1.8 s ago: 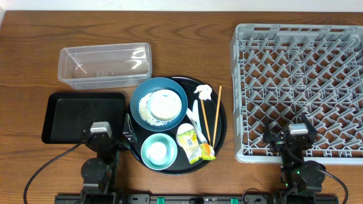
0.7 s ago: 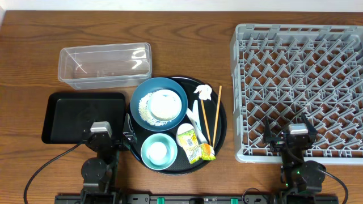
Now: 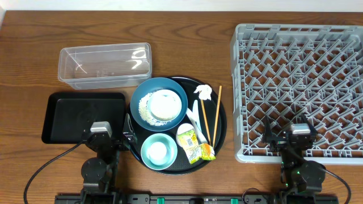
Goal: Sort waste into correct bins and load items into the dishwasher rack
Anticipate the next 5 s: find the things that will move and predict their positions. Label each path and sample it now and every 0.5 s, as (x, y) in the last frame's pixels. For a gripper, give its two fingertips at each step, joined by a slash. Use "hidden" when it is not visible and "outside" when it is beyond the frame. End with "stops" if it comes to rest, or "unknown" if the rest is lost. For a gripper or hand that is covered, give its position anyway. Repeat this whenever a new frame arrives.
crumpled white napkin: (203, 92) (203, 92) (203, 92) (203, 92) (203, 92) (204, 92) (205, 92) (205, 92) hidden hidden (112, 73)
robot's left gripper: (98, 118)/(127, 115) (103, 124)/(131, 121) (102, 115)/(131, 111) (108, 102)/(138, 97) (127, 81)/(156, 79) (186, 82)/(211, 88) (197, 92)/(216, 97) (206, 95)/(206, 95) (185, 66)/(186, 66) (118, 49)/(121, 49) (110, 65)/(126, 62)
robot's right gripper: (267, 116)/(300, 114) (272, 114)/(305, 113) (274, 104)/(307, 104) (277, 100)/(310, 102) (279, 101)/(313, 105) (279, 102)/(312, 106) stops

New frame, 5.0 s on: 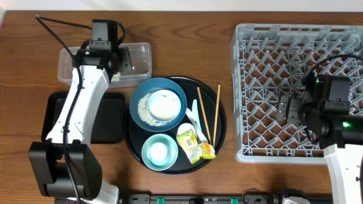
yellow-green snack wrapper: (195, 147) (195, 147) (195, 147) (195, 147) (198, 149) (200, 150) (200, 150) (200, 150) (200, 150) (195, 151) (183, 149)
robot's left gripper: (110, 65)/(126, 62) (152, 98)/(168, 97) (172, 129)/(191, 134) (178, 142)/(196, 150) (185, 146)/(189, 147) (187, 145)/(188, 145) (180, 131)/(193, 134) (182, 146)/(198, 145) (182, 143)/(198, 142) (187, 146)/(195, 145) (186, 149)/(187, 149)

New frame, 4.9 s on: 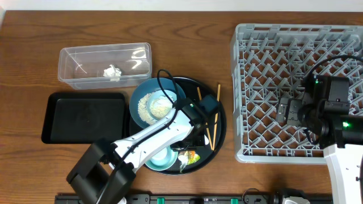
yellow-green snack wrapper: (188, 155) (151, 109) (114, 64) (119, 62) (130, 65) stops
robot's left gripper: (187, 149)/(187, 149) (175, 121)/(176, 121) (112, 56)/(113, 56) (120, 61)/(125, 58) (137, 73)/(143, 70) (158, 101)/(172, 97) (162, 101)/(174, 99) (168, 103)/(171, 103) (167, 99)/(168, 99) (140, 66)/(140, 66) (127, 66)/(130, 65)

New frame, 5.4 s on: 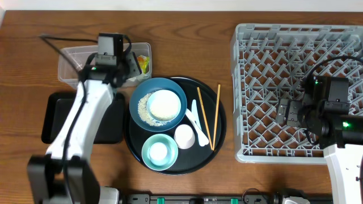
pale pink cup: (184, 137) (184, 137) (184, 137) (184, 137) (184, 137) (188, 130) (226, 106) (314, 97) (333, 112) (352, 126) (360, 131)
robot's left gripper: (121, 69)/(135, 63) (121, 114)/(138, 108) (90, 126)/(109, 113) (84, 128)/(103, 113) stops
robot's right gripper: (279, 108)/(312, 112) (265, 104)/(296, 105) (207, 123)/(230, 108) (177, 138)/(196, 121) (177, 139)/(194, 128) (183, 136)/(194, 129) (224, 97)/(240, 94) (340, 88)/(355, 98) outside outside (347, 67)/outside

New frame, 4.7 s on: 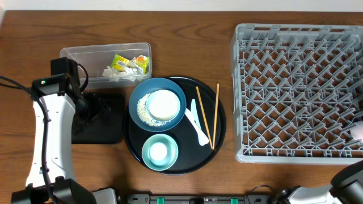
light blue cup: (158, 151) (158, 151) (158, 151) (158, 151) hidden hidden hidden (258, 68) (323, 77) (346, 93) (352, 103)
robot's right gripper: outside (286, 67)/(314, 73) (188, 112)/(208, 95) (155, 158)/(169, 134) (150, 166)/(164, 141) (154, 159)/(163, 144) (159, 149)/(168, 135) (239, 72)/(257, 68) (335, 69)/(352, 77) (358, 92)/outside (356, 96)/outside

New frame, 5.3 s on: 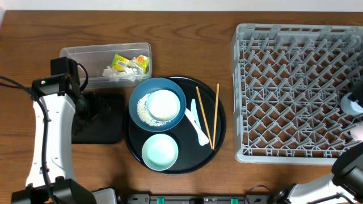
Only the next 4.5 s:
light blue cup: (353, 104) (355, 105) (356, 108) (351, 112) (348, 112) stops
robot's right gripper: (356, 99)/outside (361, 99)/outside (361, 101)/outside (355, 104)/outside (350, 97)/outside (304, 75)/(324, 83) (213, 96)/(232, 88) (171, 134)/(188, 122) (165, 146)/(179, 137) (173, 141)/(173, 141)

